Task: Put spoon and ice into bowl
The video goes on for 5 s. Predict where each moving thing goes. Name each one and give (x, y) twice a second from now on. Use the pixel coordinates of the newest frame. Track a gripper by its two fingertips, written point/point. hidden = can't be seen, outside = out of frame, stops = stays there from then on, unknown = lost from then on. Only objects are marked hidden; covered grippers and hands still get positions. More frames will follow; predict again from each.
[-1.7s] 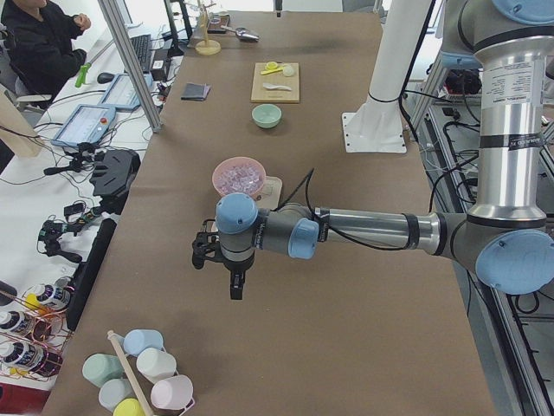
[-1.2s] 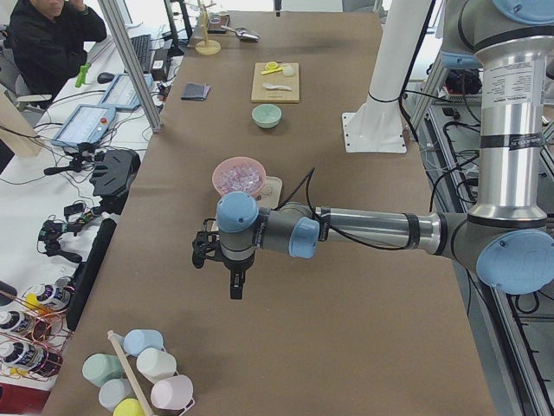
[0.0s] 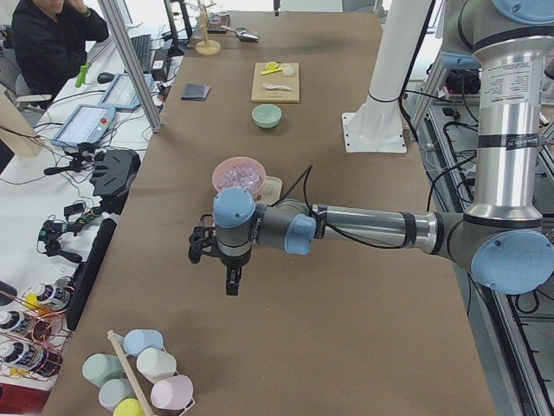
left black gripper: (232, 295)/(232, 291) (231, 294)/(231, 290) (230, 293)/(230, 290) (231, 294)/(231, 291) (230, 293)/(230, 289) (226, 288)/(227, 285) (218, 280)/(219, 276) (210, 256)/(211, 253) (202, 224)/(203, 221) (193, 192)/(194, 189) (203, 180)/(204, 177)
right black gripper: (277, 16)/(277, 15) (277, 16)/(277, 15) (276, 16)/(276, 15) (276, 16)/(276, 15) (276, 16)/(276, 15) (276, 16)/(276, 15) (275, 16)/(275, 15) (274, 17)/(274, 15) (271, 17)/(271, 16) (269, 18)/(269, 16) (265, 20)/(265, 18)

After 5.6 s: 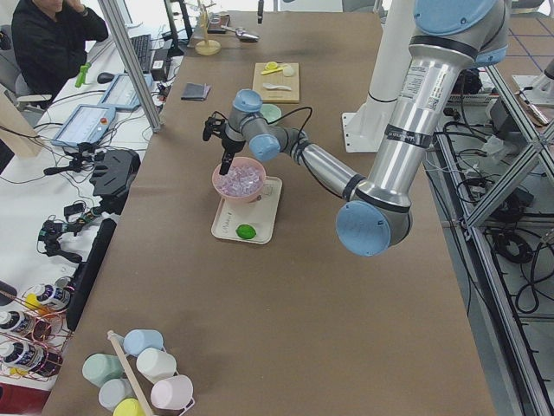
clear ice cube: (236, 185) (236, 185) (236, 185) (236, 185) (236, 185) (236, 185) (236, 185) (233, 177) (229, 167) (225, 157) (230, 149)
left black gripper: (222, 174)/(223, 172) (227, 178)/(227, 175) (229, 182)/(230, 178) (231, 185)/(232, 181) (233, 186)/(233, 182) (234, 187)/(234, 183) (236, 187)/(235, 184) (233, 178)/(232, 175) (229, 168)/(228, 165) (226, 158)/(224, 156) (232, 150)/(229, 148)
right black gripper: (260, 23)/(260, 22) (258, 34)/(258, 32) (259, 44)/(259, 42) (260, 52)/(260, 50) (262, 57)/(262, 55) (263, 61)/(263, 59) (265, 66)/(265, 63) (270, 72)/(270, 70) (276, 80)/(276, 77) (282, 87)/(282, 83) (279, 89)/(279, 85)

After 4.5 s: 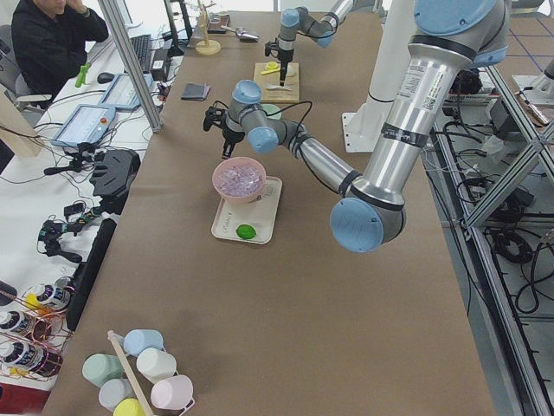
clear ice cube: (225, 158) (230, 149) (241, 140) (252, 132) (257, 130) (264, 117) (270, 107) hidden hidden hidden hidden
left black gripper: (226, 159)/(224, 156) (232, 150)/(229, 149) (244, 141)/(239, 140) (256, 133)/(250, 132) (260, 131)/(253, 130) (268, 118)/(261, 117) (273, 107)/(267, 107) (269, 108)/(263, 108) (252, 112)/(247, 111) (221, 118)/(217, 116) (205, 132)/(201, 130)
right black gripper: (282, 87)/(282, 83) (279, 89)/(279, 85) (278, 89)/(278, 86) (278, 88)/(278, 86) (277, 88)/(277, 85) (272, 80)/(272, 77) (268, 73)/(268, 71) (269, 75)/(269, 72) (270, 84)/(270, 81) (273, 101)/(273, 99) (271, 104)/(271, 101)

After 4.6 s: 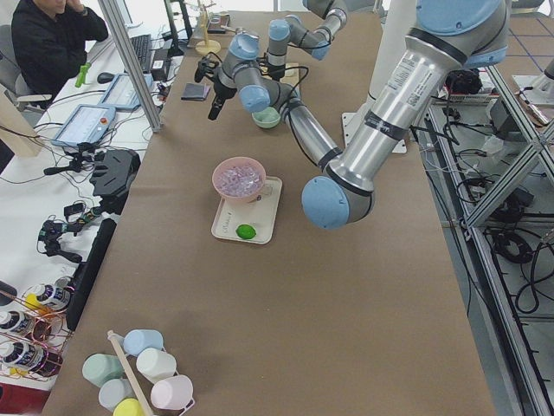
left black gripper: (213, 120)/(209, 118) (202, 137)/(198, 134) (191, 154)/(187, 151) (181, 175)/(177, 171) (177, 227)/(173, 224) (173, 280)/(169, 276) (179, 305)/(177, 301) (197, 302)/(196, 299) (213, 300)/(213, 296) (216, 300)/(216, 296) (219, 300)/(219, 297)
right black gripper: (274, 106)/(274, 103) (270, 103)/(270, 100) (267, 100)/(267, 97) (264, 95)/(264, 92) (261, 72)/(261, 69) (259, 49)/(259, 46) (258, 37)/(258, 35) outside outside outside outside

